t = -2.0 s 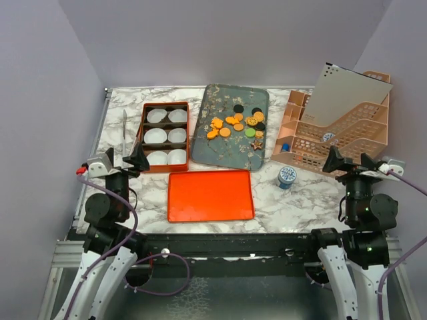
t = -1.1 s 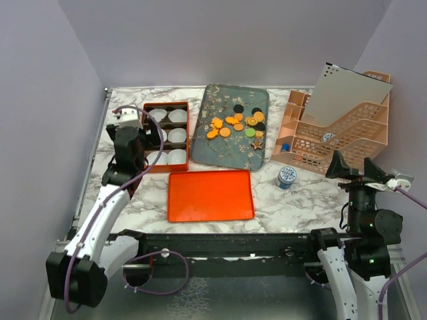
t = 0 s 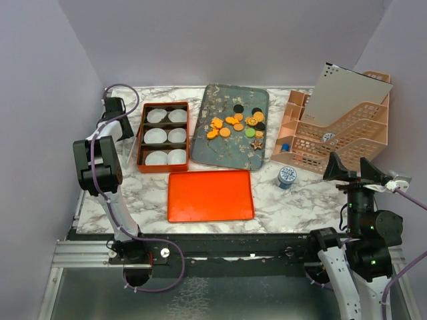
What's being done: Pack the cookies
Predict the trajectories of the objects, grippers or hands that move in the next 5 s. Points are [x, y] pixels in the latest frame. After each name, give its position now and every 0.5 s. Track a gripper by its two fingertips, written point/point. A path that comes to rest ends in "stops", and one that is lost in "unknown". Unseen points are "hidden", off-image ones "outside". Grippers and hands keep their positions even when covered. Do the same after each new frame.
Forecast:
metal tongs with white handle: [129, 139] [130, 138] [121, 133] [120, 118] [147, 116] [186, 134] [198, 148] [202, 152] [208, 155] [213, 158] [218, 155]
robot's left gripper: [119, 139]/[126, 136] [122, 139]/[124, 139] [111, 138]/[112, 138] [106, 118]/[106, 118] [141, 115]/[141, 115] [183, 132]/[184, 132] [193, 147]/[193, 147] [198, 151]/[198, 151] [201, 152]/[201, 152] [191, 147]/[198, 148] [174, 140]/[197, 146]
robot's right gripper: [333, 151]/[362, 156] [331, 151]/[360, 155] [327, 150]/[356, 153] [310, 147]/[336, 147] [285, 146]/[306, 144] [262, 145]/[276, 144] [229, 146]/[241, 148] [213, 144]/[224, 148] [214, 140]/[216, 142] [219, 146]/[220, 146] [230, 144]/[230, 145]

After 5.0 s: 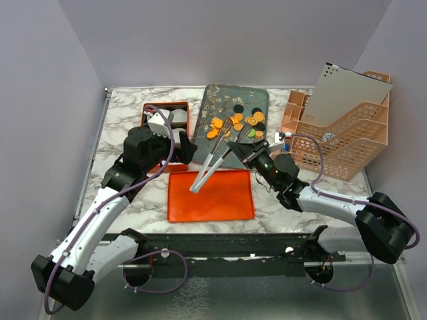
metal tongs with white handle: [218, 155] [220, 153] [221, 153] [221, 154] [222, 154] [223, 155] [223, 156] [217, 154] [209, 152] [197, 148] [192, 144]
robot's left gripper: [174, 140]/[196, 146] [183, 150]/[202, 158] [197, 156]/[213, 163] [210, 160]/[225, 166] [213, 161]/[225, 165] [216, 161]/[225, 165] [217, 163]/[225, 166] [211, 162]/[218, 165] [202, 155]/[210, 157] [192, 154]/[200, 156] [185, 148]/[193, 149]
robot's right gripper: [230, 144]/[230, 145] [232, 142]/[233, 143] [233, 144]/[233, 146] [233, 145]/[233, 147] [233, 145]/[234, 147] [233, 145]/[234, 147] [233, 146]/[234, 149] [242, 148]/[246, 154] [277, 143]/[290, 149] [312, 150]/[333, 157] [317, 154]/[339, 161]

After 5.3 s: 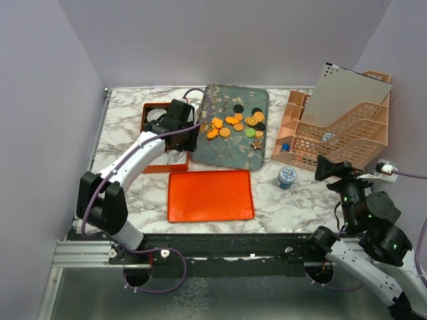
metal tongs with white handle: [191, 143] [193, 144] [195, 144] [194, 141] [186, 134] [167, 127] [156, 126] stops
orange fish-shaped cookie: [212, 134] [212, 134] [213, 134] [212, 128] [201, 118] [175, 111] hidden hidden hidden hidden hidden
robot's left gripper: [188, 146]/[195, 147] [188, 144]/[199, 147] [191, 146]/[201, 149] [192, 146]/[200, 149] [185, 142]/[193, 144] [158, 130]/[167, 128] [150, 133]/[158, 130] stops
robot's right gripper: [321, 154]/[343, 162] [322, 155]/[343, 162] [321, 155]/[343, 162] [322, 155]/[344, 163] [324, 157]/[346, 164] [327, 159]/[349, 167] stops

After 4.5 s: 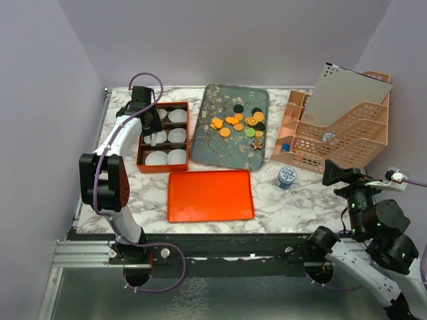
metal tongs with white handle: [155, 127] [155, 127] [154, 125] [167, 122] [192, 130] [208, 134] stops
robot's left gripper: [151, 133]/[159, 130] [151, 134]/[159, 131] [147, 131]/[158, 127] [163, 126]/[173, 125] [192, 136]/[203, 137] [201, 138]/[213, 139] [203, 139]/[214, 140] [203, 140]/[212, 140] [200, 138]/[208, 139] [201, 139]/[210, 140] [202, 141]/[212, 141]

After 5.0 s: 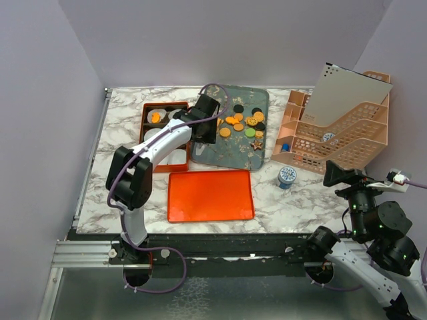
metal tongs with white handle: [207, 135] [207, 135] [200, 135] [186, 132] [177, 126] [173, 125] [173, 127] [172, 125] [172, 123] [186, 129] [206, 141]
orange fish-shaped cookie: [217, 122] [216, 122] [209, 121] [194, 117] [184, 112] [179, 110] hidden hidden hidden hidden hidden
robot's left gripper: [202, 141]/[212, 141] [203, 140]/[211, 141] [195, 141]/[204, 142] [183, 137]/[192, 137] [166, 128]/[174, 126] [168, 130]/[176, 129] [168, 132]/[177, 131] [165, 131]/[175, 130] [164, 131]/[176, 129] [184, 131]/[195, 132] [200, 144]/[212, 146]

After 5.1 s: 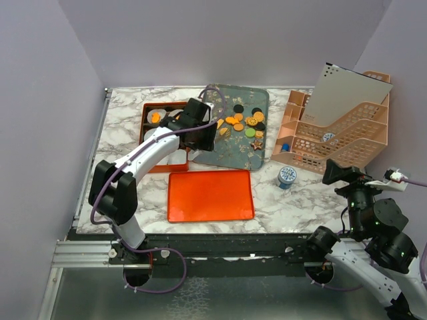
metal tongs with white handle: [208, 143] [210, 144] [212, 144] [211, 143] [203, 142] [178, 142] [168, 144] [170, 148] [171, 149] [170, 148] [170, 141]
round orange cookie: [225, 132] [225, 132] [225, 131] [225, 129] [215, 127] [188, 125] [175, 127] [177, 133] stops
robot's left gripper: [201, 145]/[213, 148] [203, 150]/[214, 152] [206, 151]/[215, 153] [206, 148]/[216, 150] [199, 147]/[208, 149] [166, 146]/[176, 145] [162, 151]/[172, 150] [164, 154]/[174, 153] [165, 153]/[175, 152] [163, 152]/[176, 151] [164, 146]/[174, 146]

